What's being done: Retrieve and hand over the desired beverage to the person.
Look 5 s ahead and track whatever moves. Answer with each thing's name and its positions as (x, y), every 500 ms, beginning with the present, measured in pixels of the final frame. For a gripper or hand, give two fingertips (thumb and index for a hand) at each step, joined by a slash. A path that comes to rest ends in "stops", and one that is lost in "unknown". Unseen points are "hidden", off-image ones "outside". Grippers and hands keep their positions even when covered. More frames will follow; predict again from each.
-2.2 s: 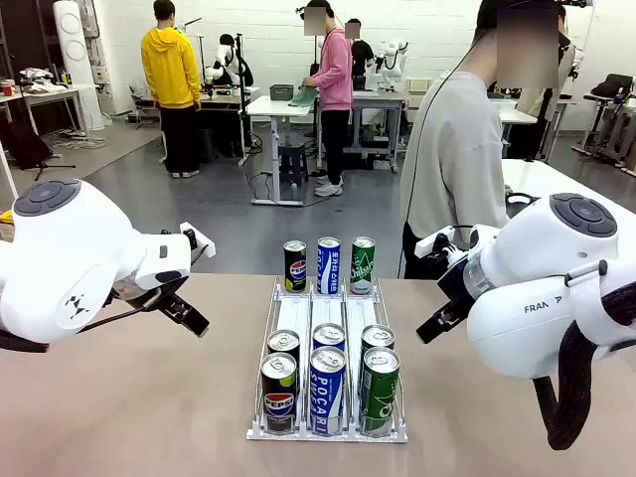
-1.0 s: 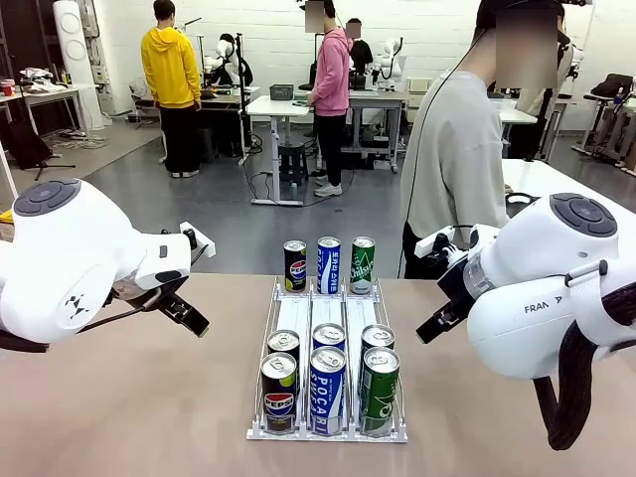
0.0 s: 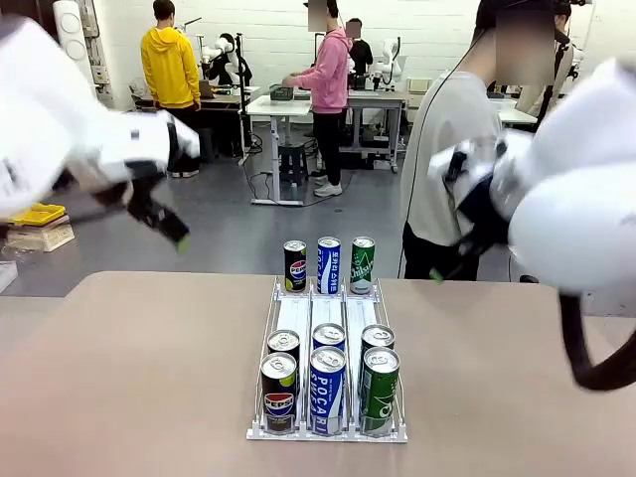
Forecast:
black serving tray: hidden (553, 219) (550, 217) (536, 205) (521, 204) (492, 207) (436, 201) (366, 190) (336, 188) (333, 187) (324, 189)
hand on the left: outside (578, 237)/(573, 245) (578, 236)/(574, 243) (551, 221)/(547, 229) (509, 212)/(504, 221) (449, 205)/(444, 215) (378, 194)/(372, 204) (304, 181)/(296, 191) (275, 175)/(265, 184) (267, 176)/(255, 184) (255, 179)/(243, 189)
hand on the right: outside (511, 190)/(508, 195) (514, 188)/(509, 195) (504, 179)/(508, 184) (508, 179)/(516, 184) (507, 186)/(518, 194) (475, 187)/(486, 195) (427, 183)/(435, 190) (411, 185)/(420, 194) (406, 183)/(416, 193) (396, 181)/(406, 193)
robot's left gripper: (181, 246)/(146, 220) (177, 147)/(136, 122) (177, 163)/(137, 137) (112, 136)/(87, 128) (10, 109)/outside outside outside stops
robot's right gripper: (473, 252)/(436, 277) (503, 121)/(450, 149) (500, 119)/(448, 147) (580, 121)/(538, 122) outside outside outside stops

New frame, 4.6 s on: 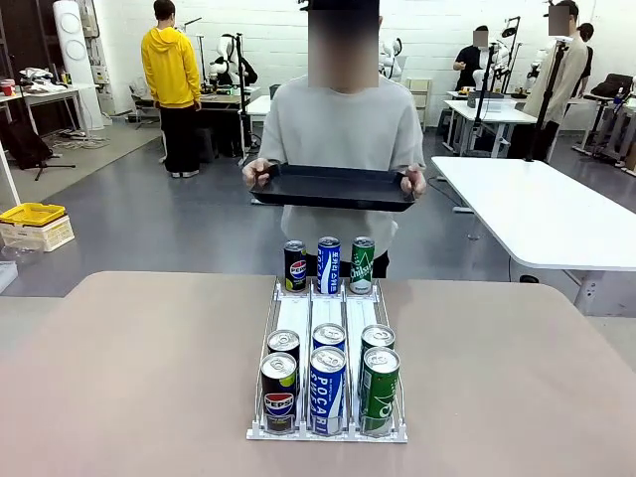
black serving tray: (333, 187) (322, 189) (318, 189) (325, 186) (333, 189) (336, 194) (337, 198) stops
black Pepsi can: (295, 266) (295, 266) (295, 266) (295, 266) (295, 266) (295, 266) (296, 266) (296, 252) (296, 225) (297, 207) (298, 188)
hand on the left: (265, 176)/(253, 185) (252, 180)/(241, 191) (246, 181)/(236, 192) (255, 178)/(244, 189) (265, 180)/(256, 192) (284, 192)/(266, 205) (306, 230)/(277, 237) (312, 236)/(282, 237) (312, 208)/(282, 208) (312, 188)/(282, 188) (313, 169)/(282, 169)
hand on the right: (405, 182)/(415, 193) (393, 181)/(403, 193) (389, 180)/(399, 192) (393, 178)/(401, 191) (399, 182)/(403, 195) (402, 187)/(403, 199) (402, 190)/(403, 202) stops

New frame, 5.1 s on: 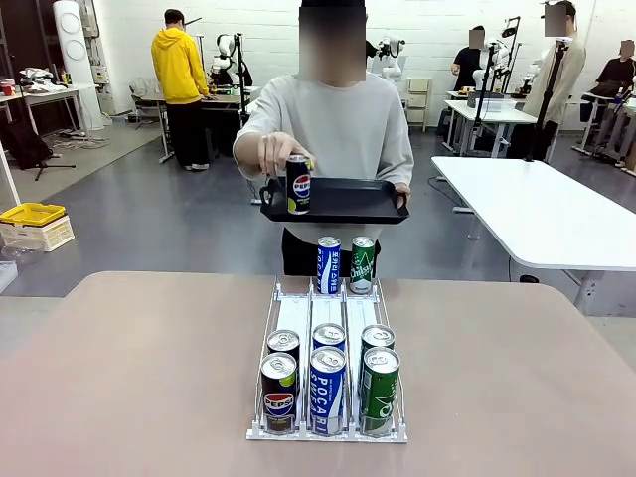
black Pepsi can: (298, 185) (297, 235) (295, 262) (294, 267) stops
hand on the left: (313, 165)/(282, 165) (311, 218)/(282, 220) (309, 245)/(280, 247) (304, 231)/(273, 239) (267, 206)/(255, 219) (256, 202)/(249, 215) (254, 202)/(247, 214) (255, 200)/(247, 213) outside outside outside
robot's left gripper: outside outside outside outside (109, 212)/(66, 221) (214, 299)/(147, 296) (241, 313)/(174, 312) (238, 310)/(171, 309) (244, 315)/(177, 312) (277, 328)/(213, 328) (296, 352)/(233, 353)

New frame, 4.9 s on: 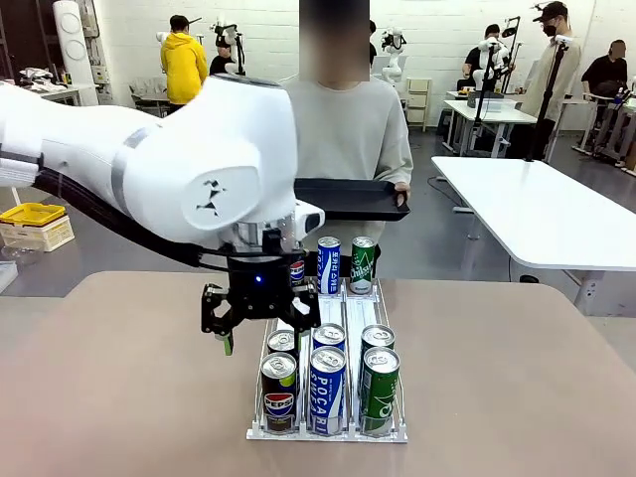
black Pepsi can: (279, 393) (279, 393) (279, 393) (279, 393) (279, 393) (279, 393) (279, 393) (278, 392) (276, 392) (274, 378) (264, 306)
black Pepsi can: (284, 366) (284, 366) (284, 366) (284, 366) (284, 366) (284, 366) (284, 366) (284, 366) (284, 366) (283, 372) (281, 386)
robot's left gripper: (294, 347)/(231, 350) (306, 354)/(245, 351) (305, 363)/(246, 358) (300, 366)/(241, 362) (299, 367)/(241, 364) (301, 369)/(245, 367) (301, 369)/(245, 367) (284, 384)/(263, 384) (277, 381)/(274, 381) (294, 377)/(259, 375) (282, 306)/(240, 298)

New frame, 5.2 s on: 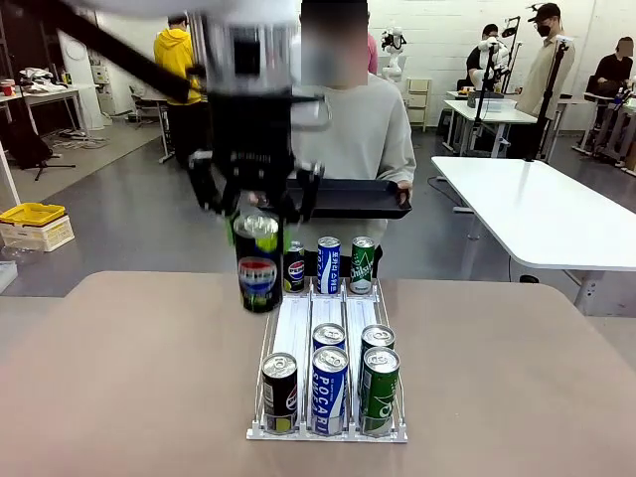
black serving tray: (335, 198) (335, 196) (333, 187) (327, 194) (320, 224) (319, 234) (320, 234) (322, 233) stops
black Pepsi can: (258, 262) (277, 211) (281, 211) (280, 212) (280, 212) (280, 210) (278, 200) (276, 191) (277, 192) (278, 198) (277, 213)
hand on the left: (263, 193)/(254, 203) (265, 187)/(256, 198) (260, 179)/(251, 189) (247, 183)/(239, 195) (234, 201)/(227, 222) (230, 212)/(223, 235) (230, 212)/(223, 235) stops
hand on the right: (401, 189)/(403, 202) (402, 185)/(407, 198) (404, 178)/(410, 190) (403, 182)/(411, 198) (407, 207)/(416, 230) (409, 213)/(417, 237) (410, 213)/(418, 237) (413, 212)/(421, 237) stops
robot's left gripper: (282, 257)/(238, 251) (297, 195)/(257, 191) (303, 194)/(263, 191) (301, 194)/(261, 191) (301, 194)/(261, 191) (301, 194)/(261, 191) (301, 188)/(264, 187) (289, 177)/(259, 176) (291, 179)/(262, 178) (294, 187)/(265, 186) (291, 203)/(261, 202)

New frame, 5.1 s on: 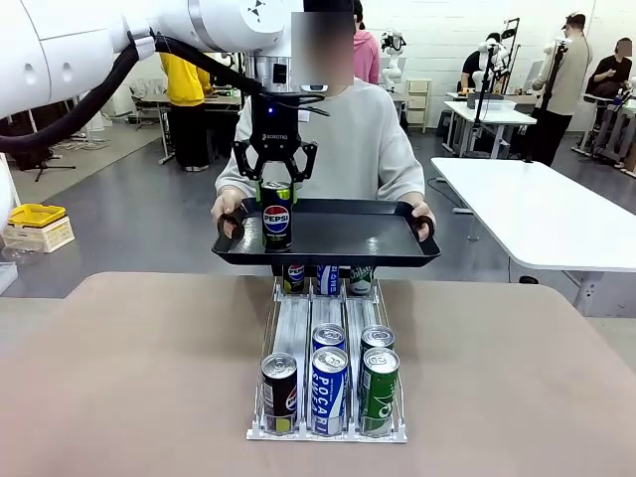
black serving tray: (326, 233) (328, 232) (327, 230) (325, 213) (324, 190) (325, 187) (327, 198) (326, 204) stops
black Pepsi can: (276, 216) (280, 216) (280, 214) (281, 197) (285, 171) (291, 170) (294, 183) (294, 191) stops
hand on the left: (231, 210)/(228, 235) (233, 208)/(230, 234) (234, 207)/(231, 231) (236, 193)/(232, 214) (244, 172)/(236, 189) (255, 171)/(247, 186) (260, 182)/(252, 196) (260, 190)/(252, 203) stops
hand on the right: (415, 213)/(423, 236) (416, 211)/(425, 236) (413, 211)/(422, 234) (407, 198)/(417, 217) (399, 179)/(408, 195) (392, 177)/(402, 190) (392, 189)/(400, 203) (392, 195)/(399, 210) (391, 199)/(398, 214) (388, 206)/(401, 221) (388, 206)/(402, 221)
robot's left gripper: (291, 203)/(261, 201) (301, 193)/(260, 191) (303, 190)/(256, 188) (299, 164)/(248, 160) (247, 148)/(195, 141) (191, 198)/(146, 198) (186, 203)/(140, 204) (188, 202)/(142, 203) (161, 184)/(123, 187) (49, 167)/(49, 179) (33, 180)/(26, 189)

